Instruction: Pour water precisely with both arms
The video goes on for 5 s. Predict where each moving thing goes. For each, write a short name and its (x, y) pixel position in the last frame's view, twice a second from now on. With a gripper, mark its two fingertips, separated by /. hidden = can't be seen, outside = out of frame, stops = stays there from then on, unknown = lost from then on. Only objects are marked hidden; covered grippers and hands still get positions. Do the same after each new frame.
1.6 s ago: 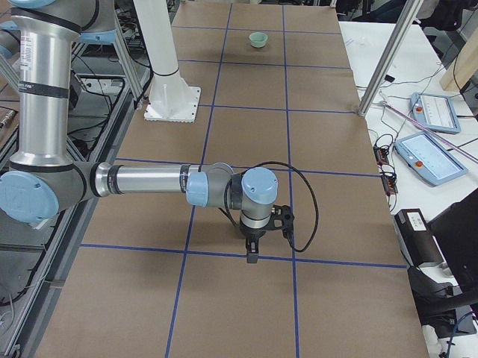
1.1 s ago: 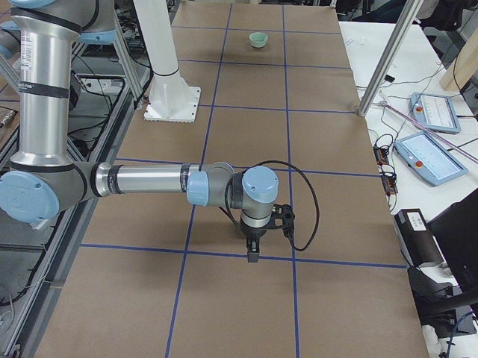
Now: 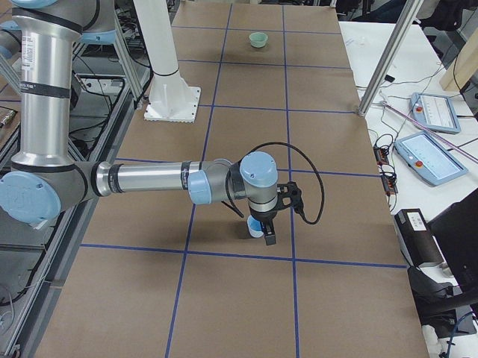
pale green bowl: (258, 40) (258, 40) (258, 40) (258, 40) (258, 41) (258, 42) (261, 43) (266, 49) (265, 70) (264, 92) (263, 104)
robot's left gripper: outside/(268, 4) outside/(273, 5) (272, 16)/(269, 20) (265, 28)/(263, 33) (261, 35)/(259, 40) (259, 40)/(259, 41) (261, 41)/(260, 41) (271, 45)/(271, 45) (268, 72)/(268, 72) (264, 94)/(264, 95) (266, 101)/(266, 101)

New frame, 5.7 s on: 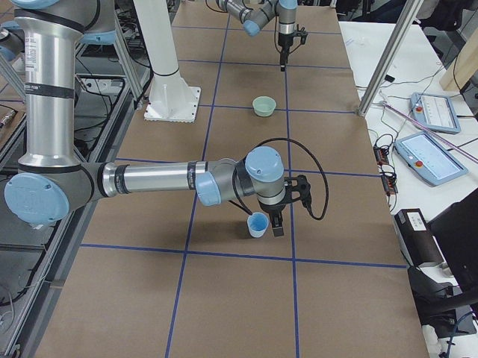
robot's left gripper: (286, 59)/(283, 66) (294, 20)/(289, 28) outside/(282, 3) outside outside stops
robot's right gripper: (275, 201)/(279, 227) (277, 177)/(276, 200) (276, 165)/(271, 185) (267, 167)/(258, 184) (261, 178)/(249, 194) (262, 196)/(248, 211) (261, 207)/(247, 222) (262, 215)/(248, 230) (264, 220)/(250, 235) (264, 225)/(251, 239) (267, 228)/(257, 240)

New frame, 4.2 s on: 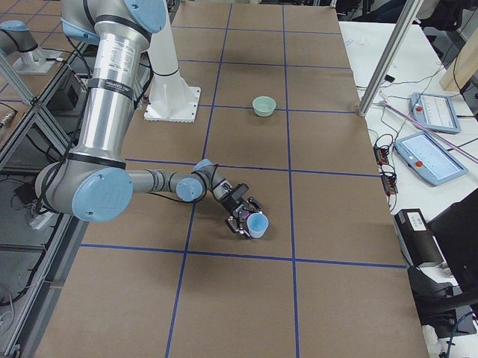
light blue cup: (258, 225) (263, 222) (269, 220) (274, 210) (278, 181) (281, 153) (278, 133) (268, 120) (269, 111) (263, 106) (257, 102)
robot's left gripper: outside outside outside outside outside stops
robot's right gripper: (264, 222)/(250, 237) (265, 227)/(253, 239) (272, 226)/(261, 238) (285, 204)/(279, 217) (296, 169)/(295, 181) (287, 148)/(293, 157) (271, 125)/(281, 132) (262, 115)/(273, 122) (262, 108)/(273, 114) (256, 101)/(267, 106) (253, 101)/(264, 105)

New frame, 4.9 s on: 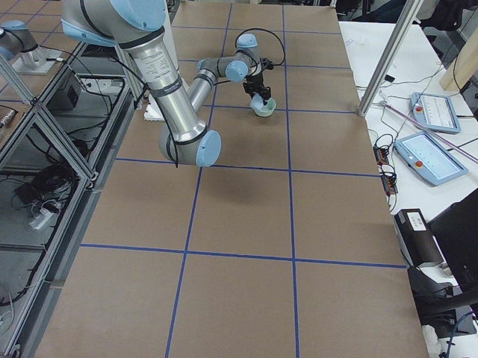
light blue cup: (258, 103) (256, 100) (255, 96) (253, 93) (253, 89) (253, 86) (258, 88) (263, 92) (269, 96) (276, 114) (284, 134)
robot's right gripper: (254, 101)/(265, 105) (251, 102)/(262, 106) (251, 101)/(261, 104) (249, 96)/(259, 99) (248, 92)/(258, 94) (248, 88)/(258, 89) (254, 85)/(264, 86) (261, 92)/(270, 95) (267, 97)/(274, 103) (278, 108)/(282, 117) (284, 133)/(284, 142)

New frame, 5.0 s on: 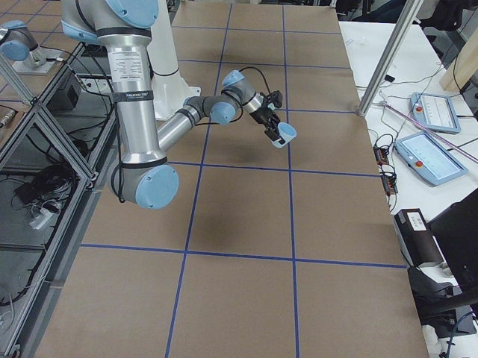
light blue cup: (284, 135) (281, 150) (277, 165) (274, 181) (274, 181) (274, 181) (274, 181) (274, 181) hidden hidden hidden
robot's left gripper: outside outside outside outside outside outside outside outside/(273, 1) (281, 13)/(278, 17) (279, 38)/(278, 42) (272, 65)/(273, 72)
robot's right gripper: (284, 134)/(284, 143) (281, 164)/(279, 174) (280, 175)/(277, 186) (280, 173)/(277, 188) (282, 165)/(279, 180) (292, 161)/(291, 176) (299, 170)/(302, 187) (299, 187)/(307, 205) (293, 212)/(306, 234) (278, 232)/(287, 256) (269, 241)/(276, 266)

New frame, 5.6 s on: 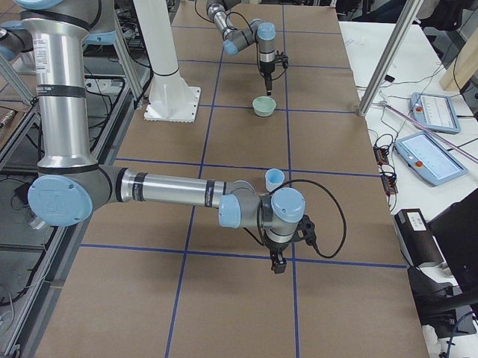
pale green bowl: (264, 106) (264, 106) (264, 95) (265, 84) (265, 72) (267, 57) (269, 42) stops
robot's left gripper: (266, 90)/(267, 99) (262, 97)/(263, 104) (262, 101)/(262, 101) (264, 91)/(264, 91) (266, 66)/(266, 66) (268, 48)/(268, 48) (271, 36)/(271, 36) (271, 35)/(271, 36) (274, 34)/(271, 36) (283, 14)/(278, 20) outside/(281, 6)

